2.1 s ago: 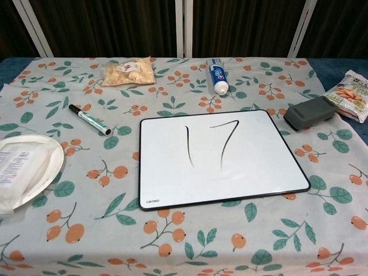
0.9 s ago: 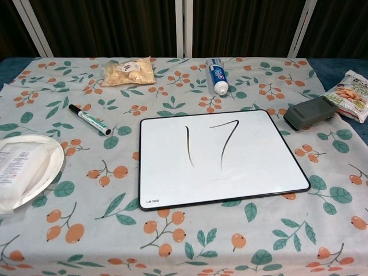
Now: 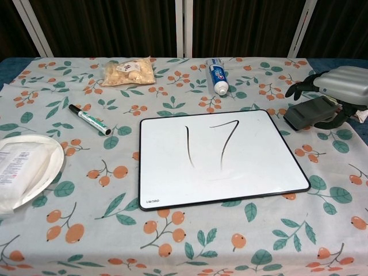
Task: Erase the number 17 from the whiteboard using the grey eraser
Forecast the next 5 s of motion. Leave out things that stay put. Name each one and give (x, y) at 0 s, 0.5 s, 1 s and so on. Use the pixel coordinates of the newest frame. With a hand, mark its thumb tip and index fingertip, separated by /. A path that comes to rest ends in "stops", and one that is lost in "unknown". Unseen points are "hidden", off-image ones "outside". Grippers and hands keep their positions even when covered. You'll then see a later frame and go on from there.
grey eraser: (311, 113) (311, 113) (309, 114) (299, 109) (279, 113) (252, 155) (226, 156) (187, 142) (175, 126) (189, 120) (222, 130)
right robot hand: (315, 125)/(286, 97) (312, 125)/(290, 106) (309, 125)/(291, 109) (298, 119)/(281, 102) (280, 125)/(261, 106) (255, 168)/(231, 150) (229, 168)/(206, 150) (191, 153)/(170, 136) (178, 137)/(158, 119) (190, 131)/(172, 114) (223, 141)/(203, 124)

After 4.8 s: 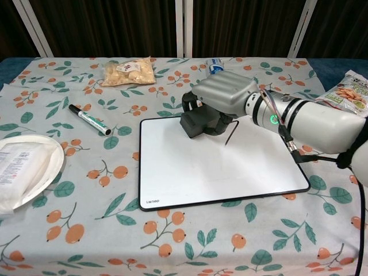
grey eraser: (204, 119) (248, 145) (240, 126) (230, 111) (235, 114) (249, 135) (244, 148) (236, 127) (230, 114) (229, 129) (230, 157)
right robot hand: (205, 131)/(187, 113) (250, 158)/(227, 140) (240, 137)/(221, 120) (228, 122)/(213, 104) (233, 125)/(217, 107) (248, 147)/(230, 129) (245, 161)/(224, 142) (235, 139)/(217, 120) (226, 124)/(212, 106) (226, 140)/(211, 121) (228, 171)/(209, 150)

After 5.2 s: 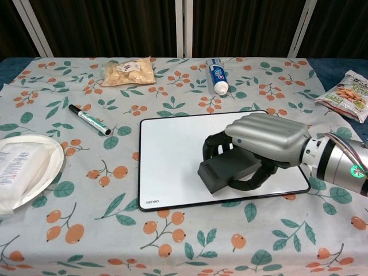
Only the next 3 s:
grey eraser: (230, 168) (193, 147) (187, 124) (206, 149) (257, 148) (335, 110) (338, 125)
right robot hand: (229, 183)/(208, 162) (192, 159)/(174, 139) (185, 135)/(170, 116) (206, 162)/(187, 142) (256, 164)/(233, 142) (329, 122)/(313, 99) (333, 137)/(317, 115)

